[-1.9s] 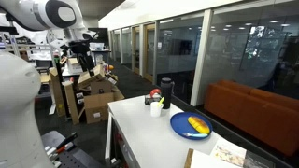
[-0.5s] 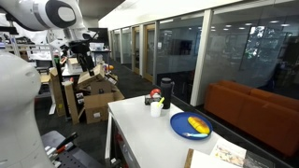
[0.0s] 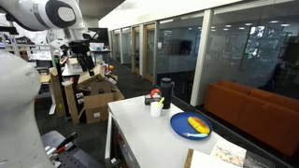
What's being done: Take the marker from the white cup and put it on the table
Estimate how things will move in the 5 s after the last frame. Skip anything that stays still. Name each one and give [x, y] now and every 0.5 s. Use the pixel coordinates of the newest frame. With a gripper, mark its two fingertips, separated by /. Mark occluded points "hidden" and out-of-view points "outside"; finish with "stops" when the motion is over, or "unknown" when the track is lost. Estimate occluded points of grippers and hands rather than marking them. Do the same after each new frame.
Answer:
gripper: [93, 75]/[86, 71] [99, 76]/[92, 72] [116, 83]/[109, 79] [127, 83]/[121, 80] [134, 85]/[128, 82] [145, 85]/[140, 83] [151, 97]/[145, 95] [152, 96]/[147, 94] [152, 96]/[147, 94] [152, 98]/[147, 96] [155, 98]/[150, 96]

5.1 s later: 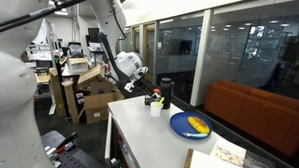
yellow highlighter marker: [158, 105] [158, 105] [158, 105] [158, 105] [158, 105] [158, 105] [158, 105] [160, 100] [161, 98] [162, 93] [161, 87]
gripper: [155, 97]/[150, 95] [160, 98]/[155, 96] [161, 98]/[156, 96] [165, 99]/[159, 97] [165, 100]/[160, 98] [165, 100]/[163, 99] [165, 99]/[164, 99] [166, 95]/[165, 95] [168, 91]/[167, 91] [169, 86]/[168, 86] [167, 80]/[167, 80]

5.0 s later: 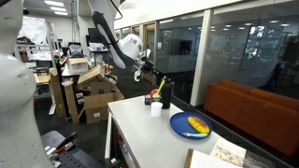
yellow highlighter marker: [161, 87] [160, 92] [157, 99] [153, 104] [148, 108] [145, 113] [141, 118] [139, 121] [138, 123] [138, 125] [138, 127]
gripper: [167, 80]/[167, 80] [169, 85]/[168, 84] [167, 94]/[166, 94] [163, 100]/[162, 100] [160, 105]/[159, 104] [157, 112]/[156, 111] [153, 117]/[152, 116] [150, 119]/[149, 119] [150, 121]/[149, 120] [149, 123]/[148, 123] [151, 124]/[148, 121]

